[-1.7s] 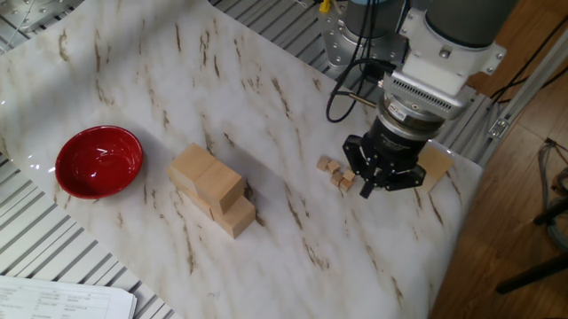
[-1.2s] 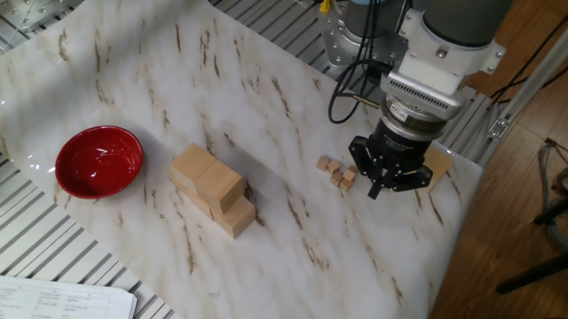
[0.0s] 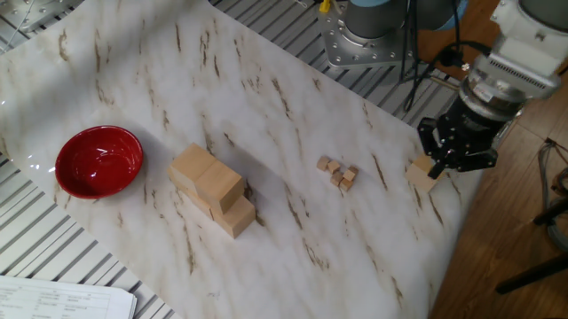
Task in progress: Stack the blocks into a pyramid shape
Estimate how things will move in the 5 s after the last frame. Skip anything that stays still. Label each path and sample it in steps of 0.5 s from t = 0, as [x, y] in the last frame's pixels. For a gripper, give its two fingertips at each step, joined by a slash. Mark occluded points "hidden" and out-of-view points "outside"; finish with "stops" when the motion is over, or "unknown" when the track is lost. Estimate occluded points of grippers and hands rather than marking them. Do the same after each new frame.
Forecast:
gripper: [434, 172]/[433, 171] [442, 165]/[442, 165] [445, 162]/[444, 162] [443, 158]/[442, 158] [435, 157]/[435, 157] [431, 164]/[430, 164] [432, 171]/[431, 171] [426, 161]/[426, 160] [446, 160]/[425, 149] [463, 163]/[422, 144] [464, 166]/[419, 148]

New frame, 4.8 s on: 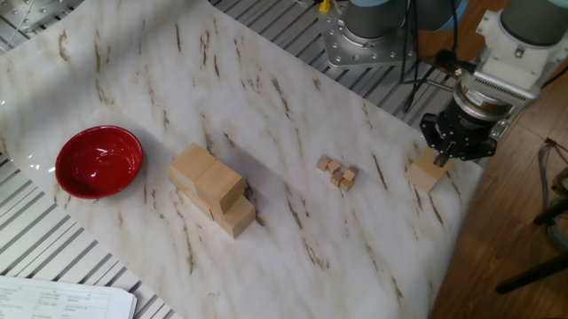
gripper: [465, 165]/[420, 146] [463, 170]/[417, 151] [460, 177]/[423, 161] [448, 174]/[413, 159] [440, 174]/[406, 160] [441, 177]/[406, 163] [443, 180]/[407, 166] [440, 182]/[405, 168] [438, 183]/[403, 169] [438, 185]/[404, 172] [438, 185]/[408, 174]

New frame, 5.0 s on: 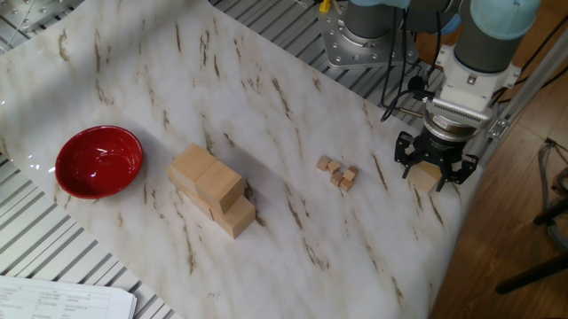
large wooden cube: [430, 169] [429, 163] [427, 158] [426, 156] [426, 156] [426, 156] [426, 154] [423, 152] [419, 157] [415, 162] [406, 167]
gripper: [438, 185]/[408, 174] [437, 179]/[406, 167] [437, 166]/[407, 155] [437, 166]/[404, 154] [439, 166]/[405, 154] [441, 161]/[407, 150] [435, 158]/[412, 150] [426, 154]/[413, 149] [419, 154]/[419, 154] [416, 161]/[416, 161] [403, 167]/[402, 167]

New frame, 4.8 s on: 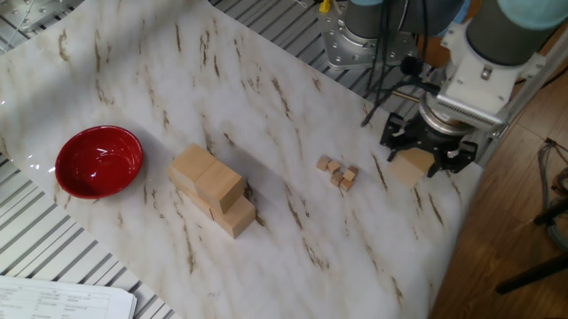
large wooden cube: [413, 165] [397, 171] [393, 179] [390, 189] [388, 200] [366, 205] [324, 204] [295, 205] [282, 207] [273, 210] [267, 214]
gripper: [410, 163]/[409, 163] [394, 172]/[393, 171] [387, 176]/[386, 176] [381, 189]/[381, 189] [387, 201]/[386, 201] [369, 206]/[369, 205] [323, 204]/[322, 204] [295, 206]/[294, 206] [287, 204]/[286, 204] [274, 209]/[273, 208] [269, 215]/[269, 215]

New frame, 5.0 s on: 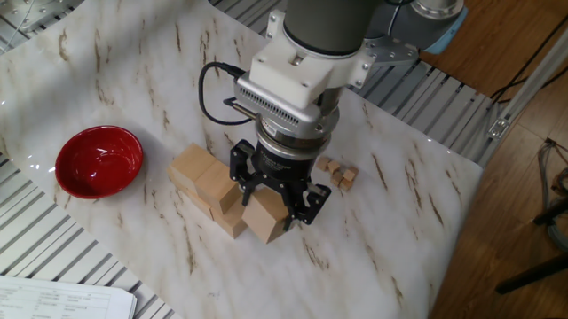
large wooden cube: [267, 214] [267, 220] [264, 223] [247, 220] [228, 216] [206, 205] [179, 190] [169, 181] [150, 170] [169, 156] [180, 144]
gripper: [269, 214]/[269, 214] [269, 219]/[269, 219] [266, 223]/[265, 223] [257, 223]/[256, 223] [237, 218]/[236, 218] [210, 207]/[209, 207] [181, 189]/[181, 189] [169, 182]/[168, 182] [151, 176]/[151, 176] [170, 162]/[169, 163] [184, 145]/[184, 146]

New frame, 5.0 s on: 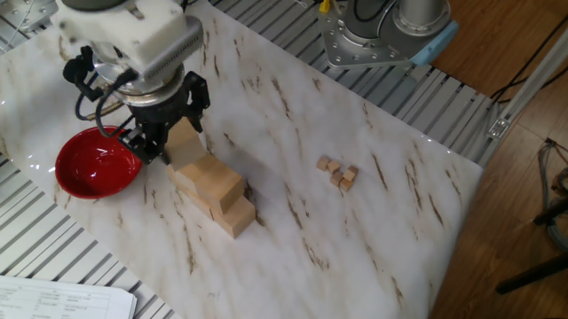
large wooden cube: [180, 144] [181, 148] [182, 153] [183, 158] [186, 162] [190, 164] [194, 165] [197, 165] [200, 166] stops
gripper: [185, 145]/[184, 145] [186, 142]/[185, 143] [181, 151]/[180, 152] [186, 159]/[185, 159] [189, 161]/[188, 162] [193, 163]/[192, 164] [197, 166]/[197, 166] [201, 166]/[201, 167] [204, 165]/[204, 166] [204, 170]/[204, 170] [207, 170]/[207, 170]

